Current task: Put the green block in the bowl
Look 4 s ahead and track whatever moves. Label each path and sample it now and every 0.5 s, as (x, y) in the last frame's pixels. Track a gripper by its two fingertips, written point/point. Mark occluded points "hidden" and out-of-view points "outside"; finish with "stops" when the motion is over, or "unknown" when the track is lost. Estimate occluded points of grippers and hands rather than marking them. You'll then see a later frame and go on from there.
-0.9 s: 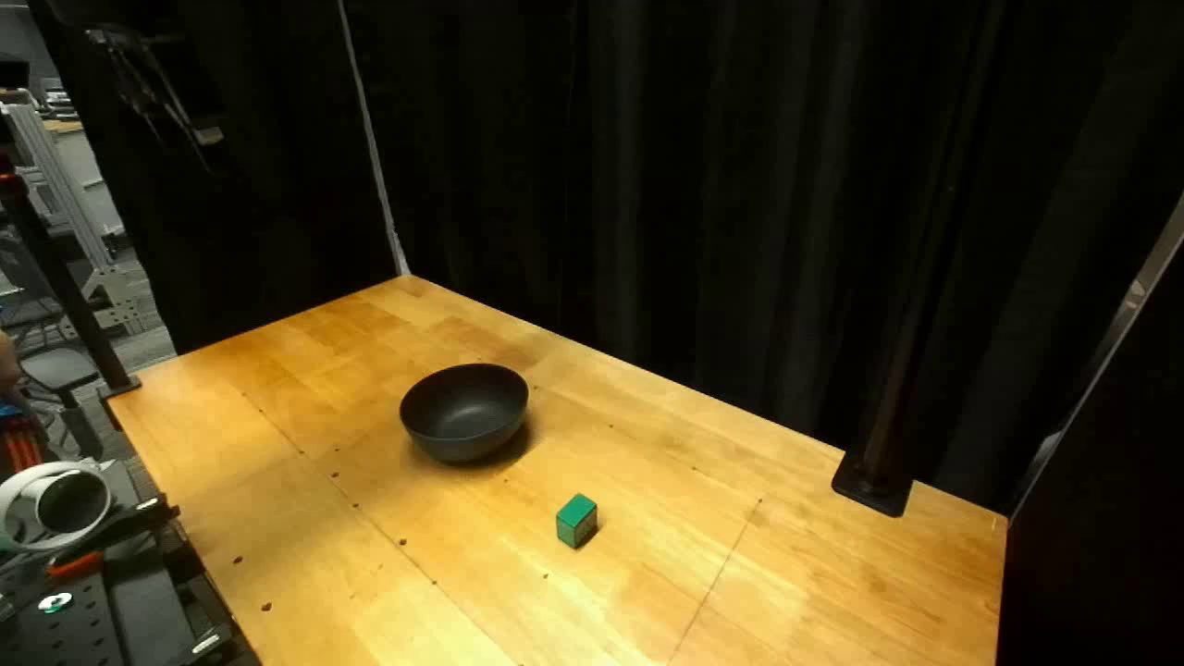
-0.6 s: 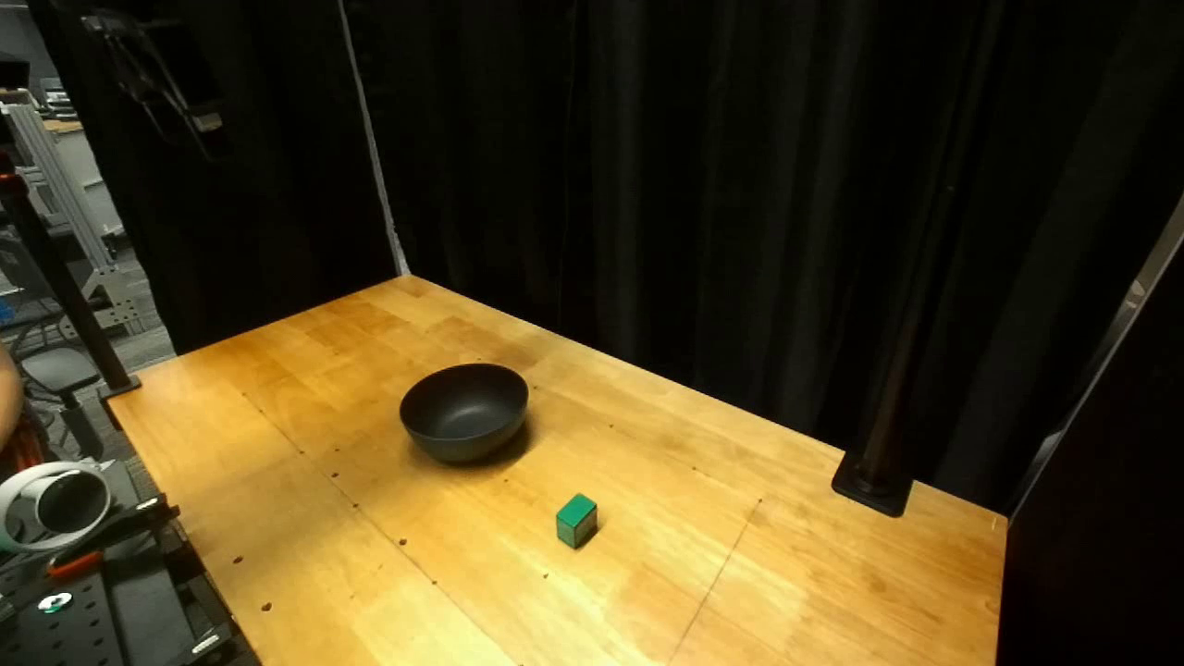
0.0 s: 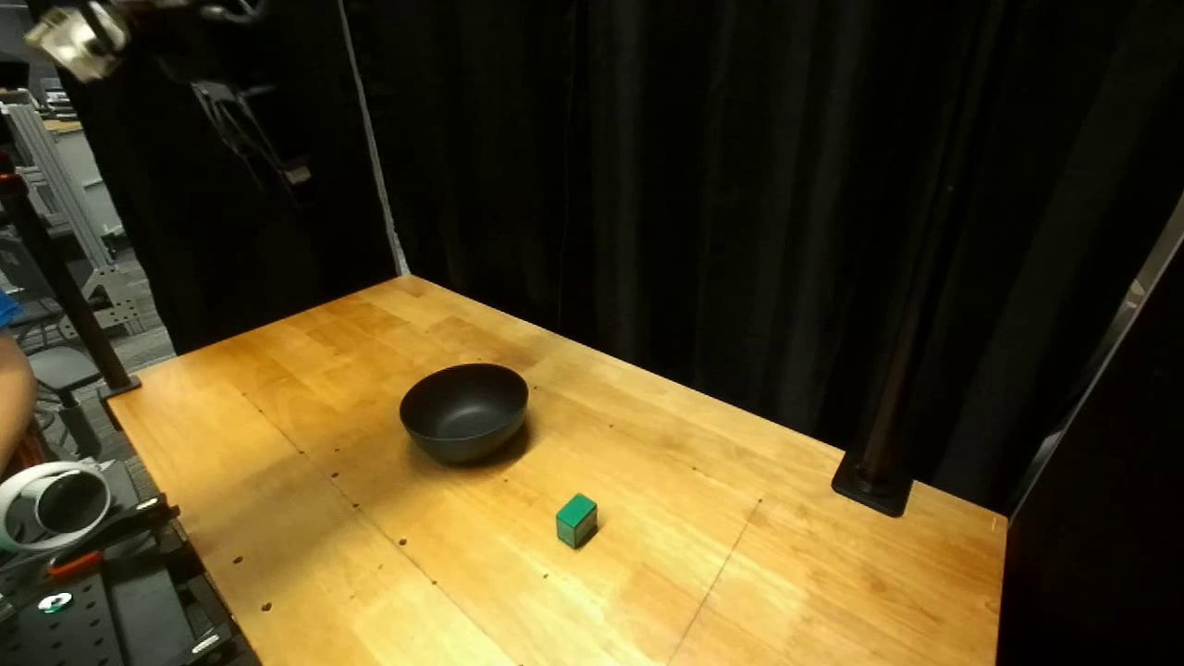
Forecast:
green block: (577, 520) (577, 520) (577, 520) (577, 520) (577, 520) (576, 508) (547, 459) (483, 393) (490, 424)
gripper: (316, 206)/(282, 192) (471, 350)/(446, 322) (542, 464)/(530, 416) (552, 523)/(550, 467) (569, 548)/(570, 491) (578, 550)/(581, 516) (557, 487)/(565, 456) (438, 384)/(448, 357) (424, 373)/(439, 327)

